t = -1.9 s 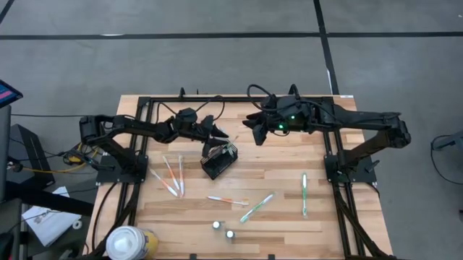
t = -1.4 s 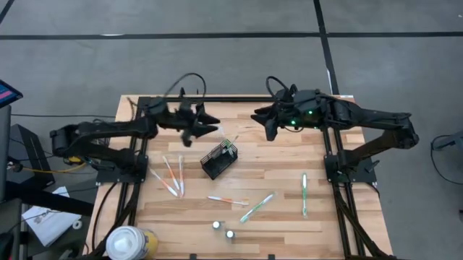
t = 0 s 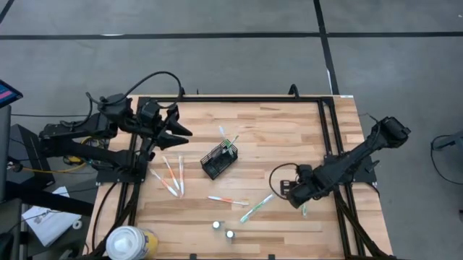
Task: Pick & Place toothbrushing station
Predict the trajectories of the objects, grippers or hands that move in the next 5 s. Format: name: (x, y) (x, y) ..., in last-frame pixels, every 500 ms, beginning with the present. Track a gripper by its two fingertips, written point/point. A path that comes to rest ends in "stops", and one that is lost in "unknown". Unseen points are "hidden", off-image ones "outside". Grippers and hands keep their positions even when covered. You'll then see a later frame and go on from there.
green and white toothbrush: (305, 195) (305, 195) (305, 194) (306, 194) (301, 194) hidden (251, 124) (240, 117) (237, 123) (241, 133) (233, 134)
robot's left gripper: (192, 134)/(189, 140) (192, 137)/(188, 144) (192, 138)/(188, 143) (192, 138)/(188, 144) (193, 137)/(189, 143) (193, 133)/(190, 139) (195, 127)/(192, 133) (197, 128)/(194, 134) (197, 130)/(195, 135) (197, 113)/(197, 118) (194, 99)/(195, 104)
robot's right gripper: (293, 191)/(300, 192) (301, 187)/(309, 188) (298, 194)/(304, 195) (305, 191)/(313, 191) (300, 195)/(301, 195) (270, 166)/(270, 166) (249, 125)/(249, 125) (237, 123)/(237, 123) (237, 127)/(237, 127) (243, 136)/(243, 136) (232, 136)/(232, 136)

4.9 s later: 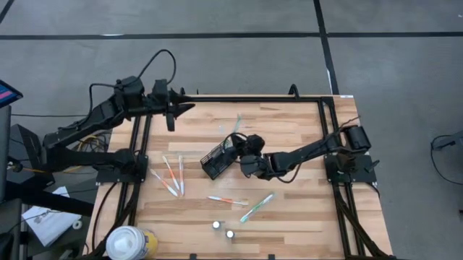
green and white toothbrush: (234, 133) (232, 138) (229, 142) (228, 144) (228, 145) (227, 145) (228, 143) (224, 145) stops
robot's left gripper: (194, 100)/(195, 105) (193, 98)/(194, 103) (193, 97)/(194, 103) (193, 97)/(194, 103) (193, 97)/(194, 103) (193, 97)/(194, 103) (193, 97)/(194, 103) (193, 97)/(194, 103) (193, 98)/(194, 103) (194, 101)/(195, 106) (199, 137)/(200, 143)
robot's right gripper: (233, 135)/(233, 135) (232, 137)/(232, 137) (230, 144)/(230, 144) (227, 145)/(227, 145) (229, 145)/(229, 145) (229, 145)/(230, 144) (225, 145)/(233, 142) (221, 149)/(227, 146) (219, 147)/(225, 144) (239, 146)/(244, 142) (244, 188)/(245, 181)

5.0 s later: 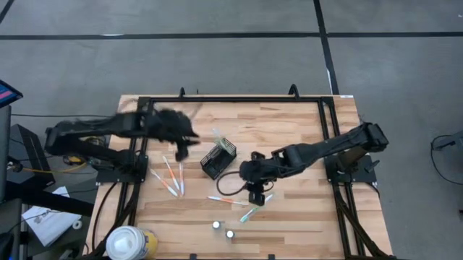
green and white toothbrush: (257, 207) (257, 207) (257, 207) (258, 203) (249, 176) (241, 149) (233, 122) (224, 128) (227, 124) (229, 118) (227, 119)
robot's left gripper: (199, 137)/(200, 143) (210, 155)/(212, 160) (212, 156)/(214, 161) (220, 154)/(223, 159) (227, 129)/(229, 134) (159, 64)/(161, 68) (152, 82)/(154, 86) (164, 85)/(167, 89) (166, 85)/(168, 89) (166, 84)/(168, 88) (173, 88)/(175, 92)
robot's right gripper: (244, 188)/(245, 181) (258, 200)/(255, 194) (255, 216)/(252, 211) (254, 206)/(254, 206) (245, 168)/(245, 168) (233, 125)/(233, 125) (233, 121)/(233, 121) (222, 125)/(222, 125) (225, 123)/(225, 123) (228, 115)/(228, 115) (225, 120)/(225, 120)

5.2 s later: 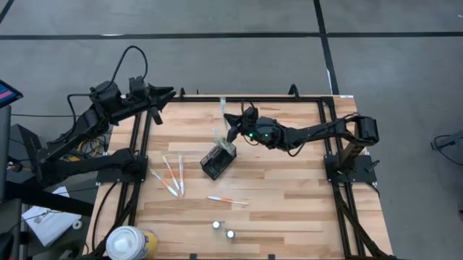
green and white toothbrush: (226, 119) (224, 131) (223, 135) (221, 138) (227, 143) (232, 146) (232, 148) (229, 149) stops
robot's left gripper: (174, 88)/(176, 92) (174, 89)/(176, 93) (175, 90)/(177, 94) (175, 90)/(177, 95) (176, 90)/(178, 95) (182, 91)/(184, 95) (184, 89)/(186, 94) (185, 89)/(187, 94) (185, 92)/(187, 97) (182, 114)/(184, 117) (178, 146)/(183, 147)
robot's right gripper: (224, 115)/(224, 115) (224, 126)/(224, 126) (221, 130)/(221, 130) (220, 132)/(220, 132) (229, 137)/(229, 137) (237, 142)/(237, 142) (234, 146)/(234, 146) (226, 151)/(230, 148) (232, 156)/(237, 152) (252, 140)/(256, 136) (262, 125)/(266, 119)

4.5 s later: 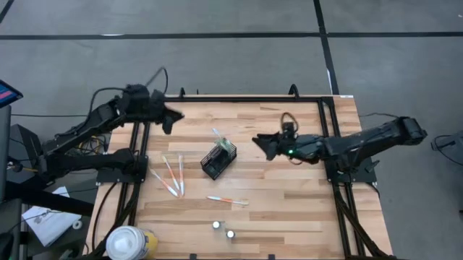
orange and white toothbrush: (182, 176) (182, 176) (182, 176) (182, 176) (182, 176) (182, 176) (182, 176) (185, 174) (198, 137) (198, 136) (200, 150)
robot's left gripper: (182, 114)/(184, 117) (178, 146)/(183, 147) (181, 160)/(187, 160) (180, 165)/(186, 165) (180, 168)/(186, 168) (176, 162)/(182, 162) (181, 165)/(187, 166) (188, 164)/(189, 164) (196, 126)/(196, 126) (196, 128)/(196, 128) (198, 142)/(198, 142)
robot's right gripper: (252, 140)/(256, 136) (262, 125)/(266, 119) (261, 132)/(262, 125) (260, 133)/(262, 126) (260, 134)/(261, 127) (259, 136)/(261, 129) (259, 137)/(261, 129) (258, 132)/(260, 126) (259, 132)/(260, 127) (259, 130)/(260, 126) (259, 128)/(260, 125)

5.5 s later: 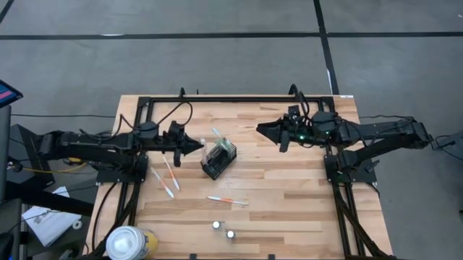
robot's left gripper: (204, 145)/(204, 145) (202, 152)/(202, 152) (199, 157)/(199, 157) (199, 159)/(197, 166) (195, 157)/(196, 163) (190, 128)/(192, 133) (171, 128)/(175, 132) (155, 149)/(161, 148) (162, 157)/(165, 161) (158, 165)/(157, 173) (158, 169)/(159, 177)

